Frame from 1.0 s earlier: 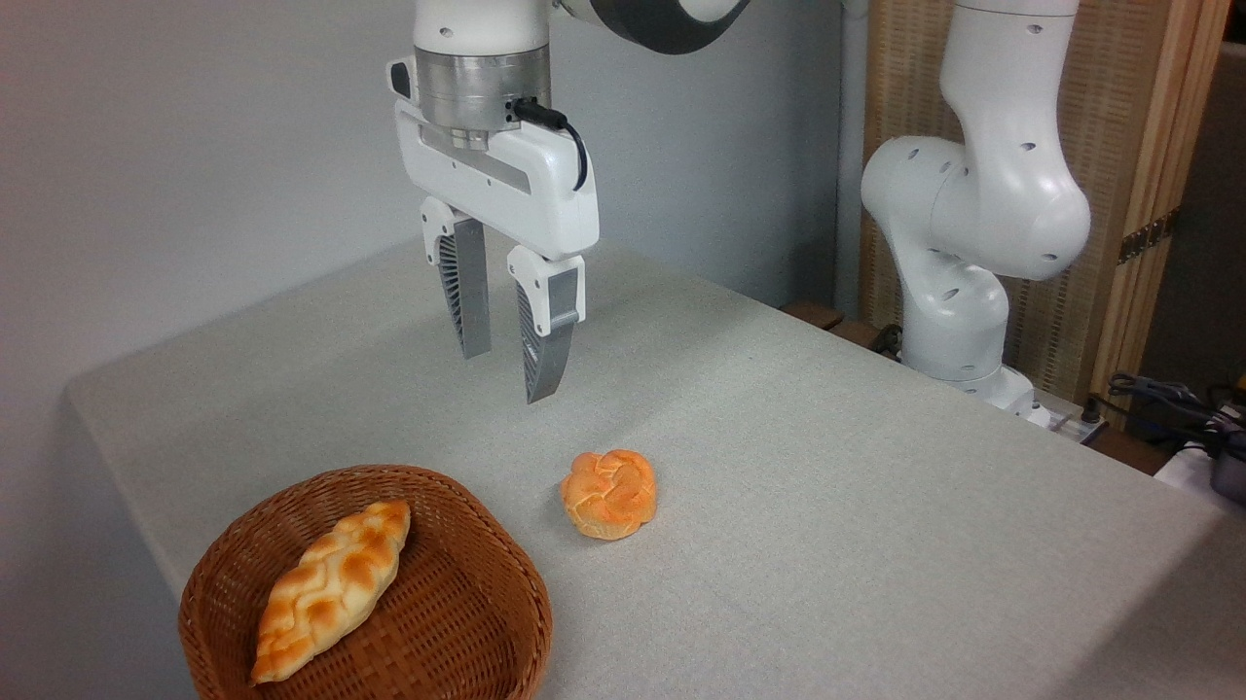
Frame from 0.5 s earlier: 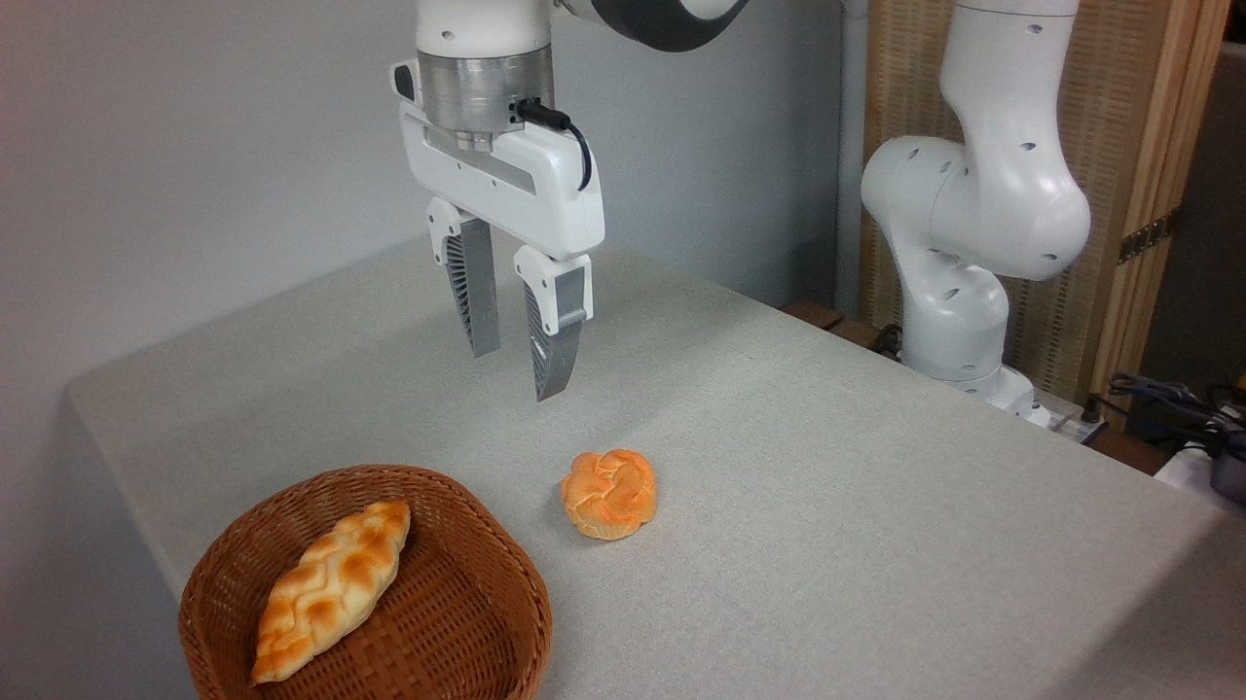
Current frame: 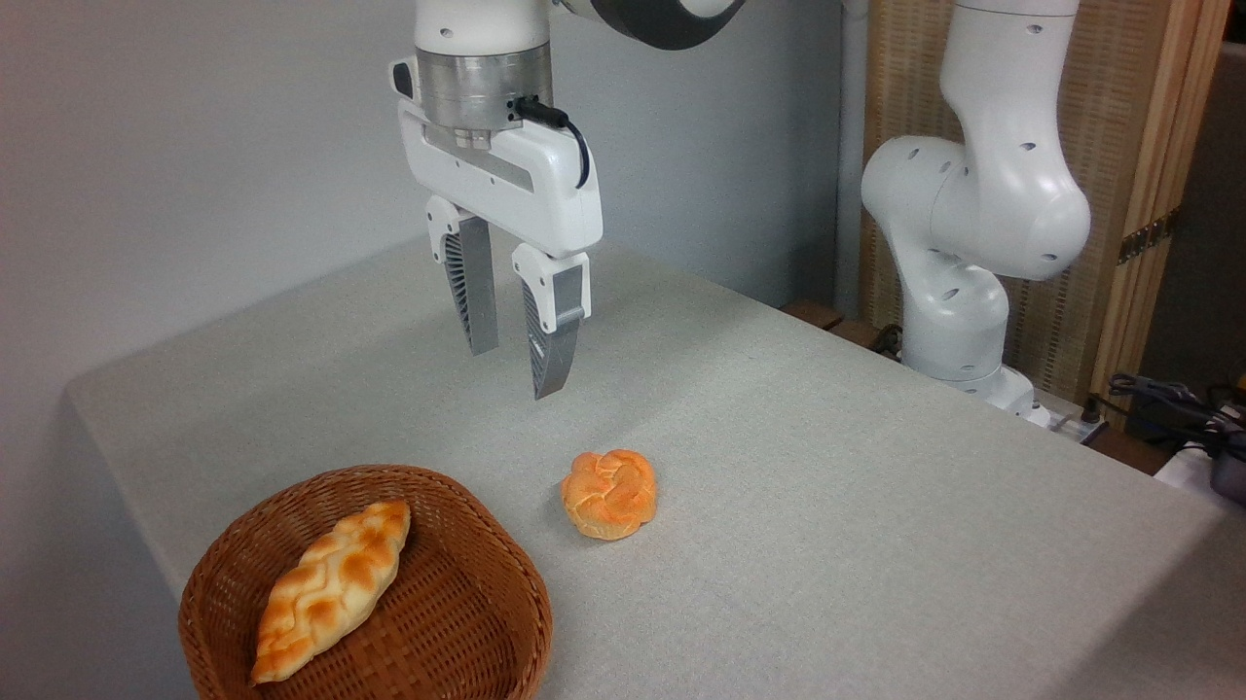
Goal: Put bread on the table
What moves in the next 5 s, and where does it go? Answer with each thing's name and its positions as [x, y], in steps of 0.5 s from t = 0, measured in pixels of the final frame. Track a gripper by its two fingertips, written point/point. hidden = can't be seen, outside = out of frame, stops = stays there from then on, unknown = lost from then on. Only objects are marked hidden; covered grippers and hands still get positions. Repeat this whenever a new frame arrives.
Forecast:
long braided bread loaf: [331, 589] [331, 589] [331, 589] [331, 589] [331, 589] [331, 589] [319, 577] [304, 562] [391, 453] [513, 410] [541, 407]
robot gripper: [485, 350]/[549, 395] [456, 342]/[520, 391] [387, 395]/[458, 449] [330, 468]/[412, 523] [319, 510]/[399, 561] [308, 552]/[386, 599] [303, 544]/[373, 586] [300, 523]/[360, 560] [387, 419]/[436, 460] [509, 378]/[551, 415] [535, 378]/[576, 413]

